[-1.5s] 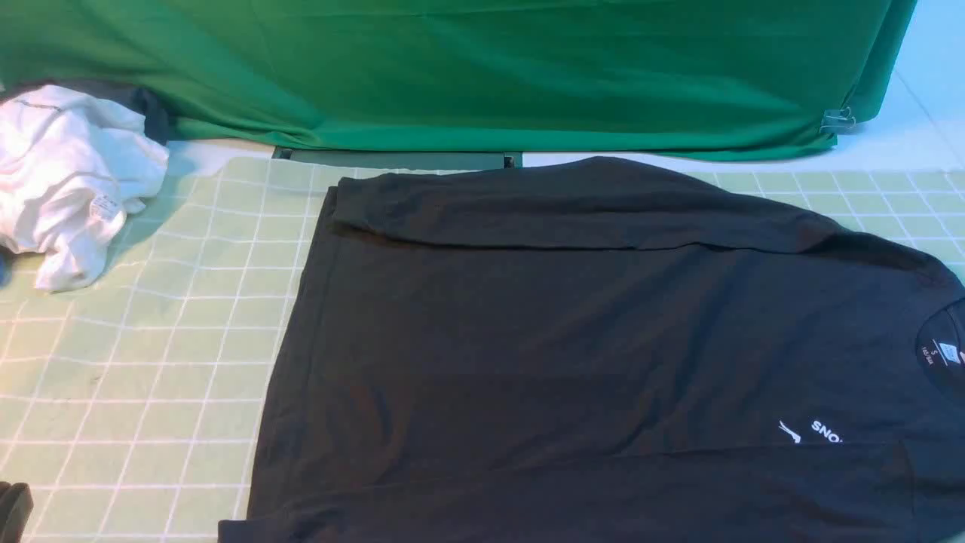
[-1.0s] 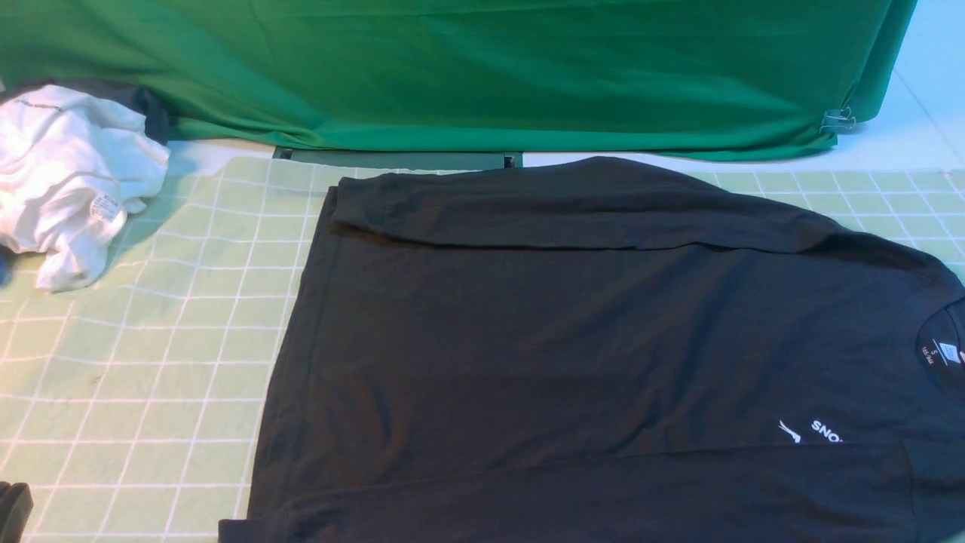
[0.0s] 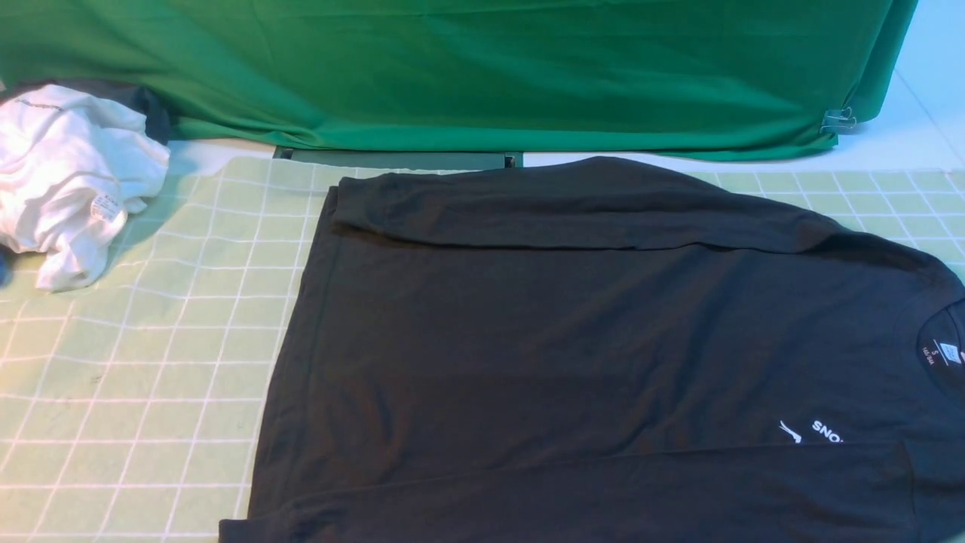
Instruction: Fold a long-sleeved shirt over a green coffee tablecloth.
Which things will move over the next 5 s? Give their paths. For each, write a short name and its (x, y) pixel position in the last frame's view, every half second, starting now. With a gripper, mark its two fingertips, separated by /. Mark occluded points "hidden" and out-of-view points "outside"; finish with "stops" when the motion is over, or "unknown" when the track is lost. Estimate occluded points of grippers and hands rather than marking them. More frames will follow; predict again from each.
robot's left gripper: outside outside outside (181, 329)/(182, 329) (255, 489)/(290, 497) outside (273, 540)/(283, 541) (272, 466)/(277, 467) (256, 503)/(276, 507) (247, 503)/(300, 513) (264, 473)/(266, 474)
robot's right gripper: outside outside outside (916, 360)/(919, 359) (785, 433)/(787, 432) (773, 431)/(775, 430) (766, 417)/(769, 415) (762, 406)/(766, 404) stops

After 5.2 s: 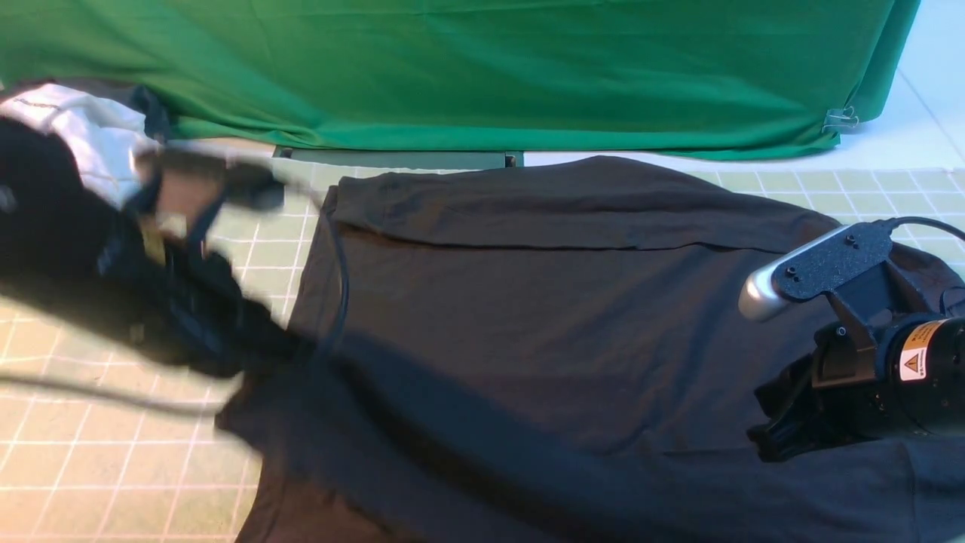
robot's left gripper: (279, 345)/(281, 346) (314, 197)/(316, 198) (361, 241)/(363, 242) (285, 204)/(322, 214) (326, 179)/(365, 177) (341, 218)/(373, 215) (381, 206)/(383, 206) (349, 126)/(351, 126) (306, 309)/(309, 309) (289, 344)/(323, 343) (266, 492)/(304, 512)
robot's right gripper: (758, 402)/(766, 398) (765, 407)/(774, 400) (771, 415)/(788, 401) (767, 410)/(787, 395) (756, 415)/(778, 400) (752, 421)/(775, 405) (751, 421)/(775, 405) (761, 441)/(784, 424) (761, 430)/(785, 413) stops

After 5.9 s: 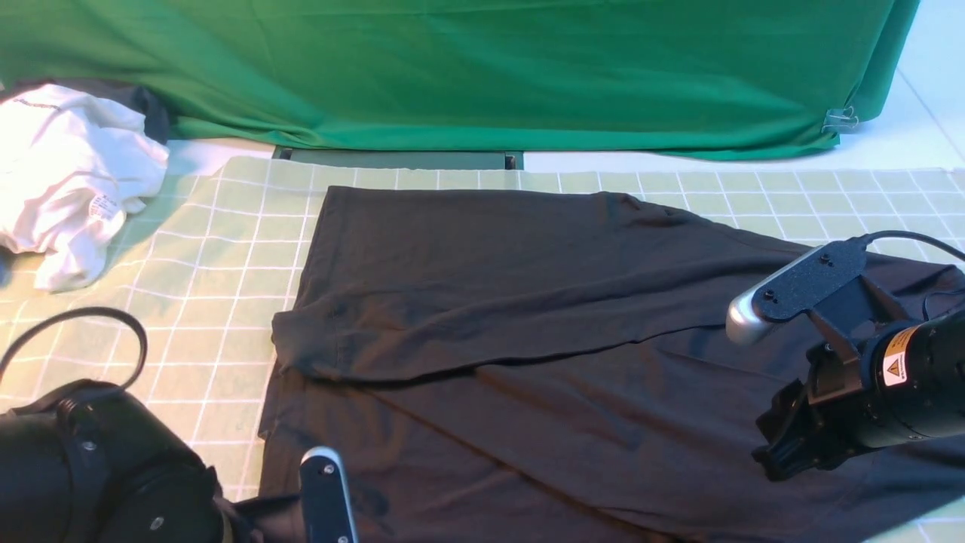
black long-sleeved shirt: (599, 377) (599, 377) (599, 377) (599, 377) (599, 377) (599, 377) (599, 377) (599, 377) (599, 377) (599, 377) (594, 351)
robot's left gripper: outside outside (292, 524)/(292, 524) (347, 446)/(348, 446) (320, 517)/(321, 518) (316, 503)/(382, 537) (343, 509)/(353, 512) (311, 460)/(334, 472) (339, 469)/(390, 512) (356, 517)/(358, 519) (323, 384)/(325, 386)
robot's right gripper: (757, 433)/(781, 417) (757, 433)/(781, 416) (817, 459)/(835, 435) outside outside outside outside outside (960, 428)/(963, 429) (963, 420)/outside outside

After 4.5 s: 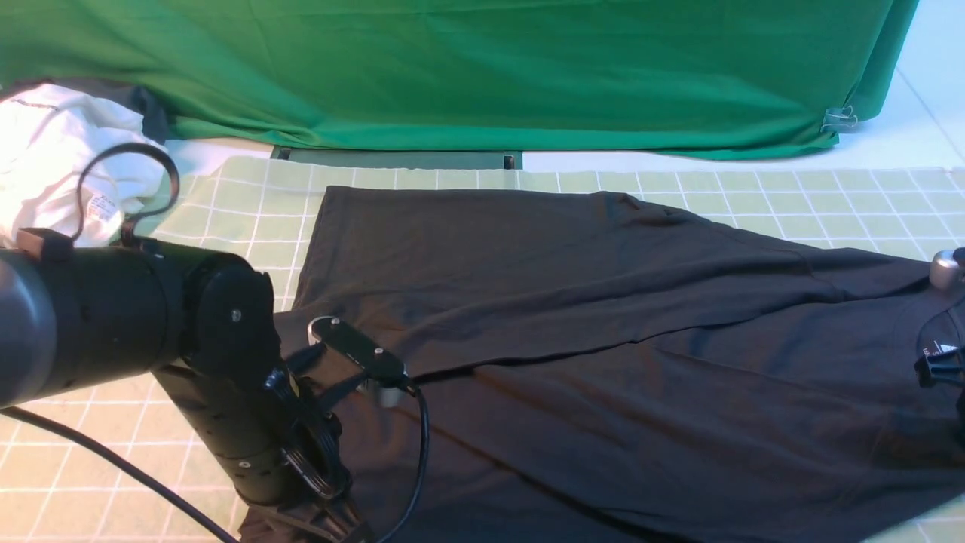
black long-sleeved shirt: (599, 377) (595, 353) (590, 320) (584, 287) (580, 262) (587, 251) (597, 265) (596, 266) (589, 268) (589, 268) (622, 267)
robot's left gripper: (355, 520)/(358, 522) (326, 394)/(328, 396) (280, 234)/(282, 234) (292, 137)/(294, 138) (305, 96)/(307, 96) (301, 89)/(303, 89) (267, 69)/(305, 72) (375, 268)/(389, 269) (308, 287)/(319, 288) (230, 1)/(246, 3) (87, 176)/(107, 182)
robot's right gripper: (963, 422)/outside outside outside (940, 206)/(944, 206) (919, 208)/(922, 209) (916, 192)/(919, 193) (907, 189)/(947, 190) (852, 291)/(854, 291) (920, 289)/(926, 289) (957, 244)/outside (895, 308)/(954, 314)

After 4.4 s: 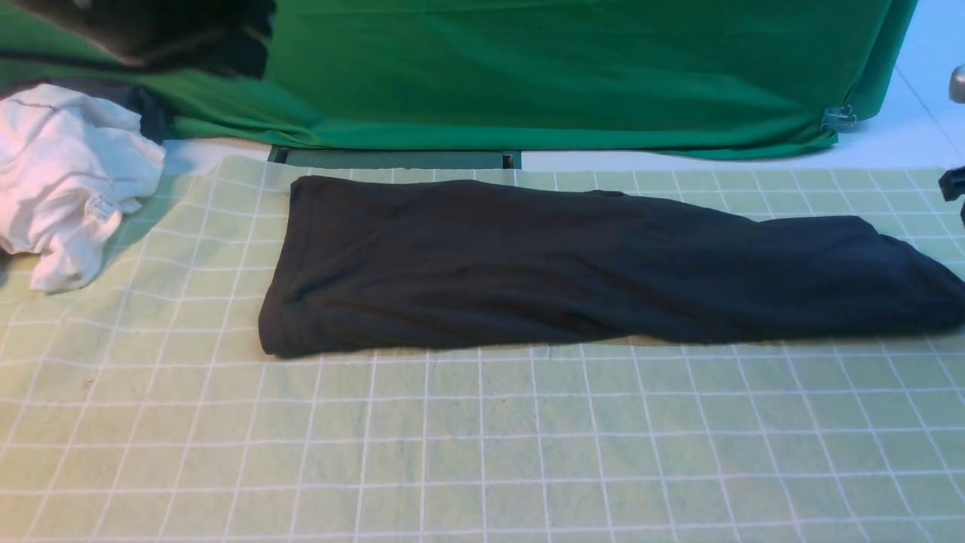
black long-sleeved shirt: (585, 268) (617, 267) (650, 266) (659, 267) (579, 272) (559, 273) stops
robot's left gripper: (242, 31)/(258, 32) (100, 132)/(120, 137) (45, 254)/(67, 261) (53, 242)/(76, 246) (64, 229)/(88, 231) (65, 232)/(91, 234) (64, 232)/(91, 235) (59, 224)/(87, 227) outside outside outside
robot's right gripper: (963, 232)/outside (895, 307)/(956, 313) (927, 304)/(935, 304) outside (509, 179)/(517, 177) (442, 213)/(453, 210) (438, 158)/(457, 149) (379, 248)/(380, 247) (394, 133)/(396, 131) outside (936, 321)/(938, 319)

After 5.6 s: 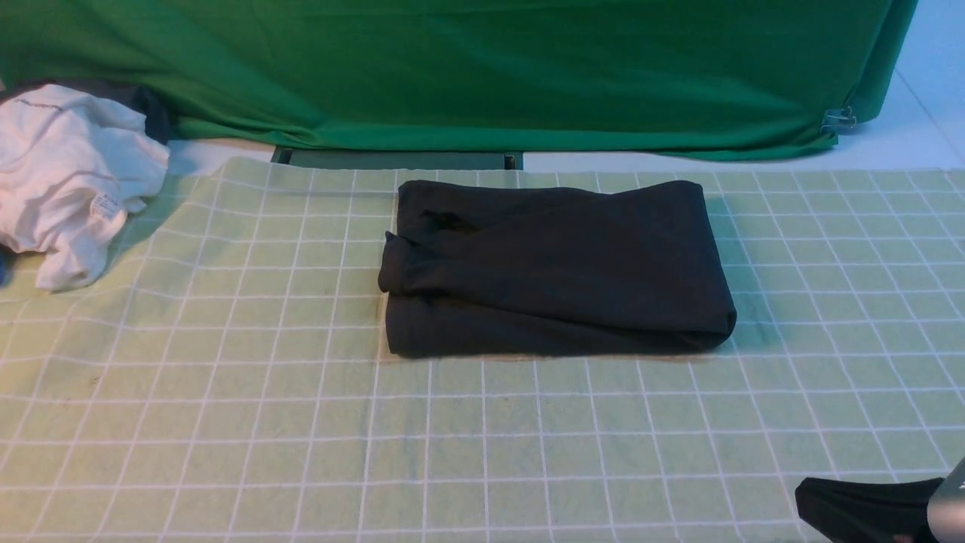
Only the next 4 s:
robot's right gripper: (803, 501)/(804, 500) outside outside outside outside outside outside stops

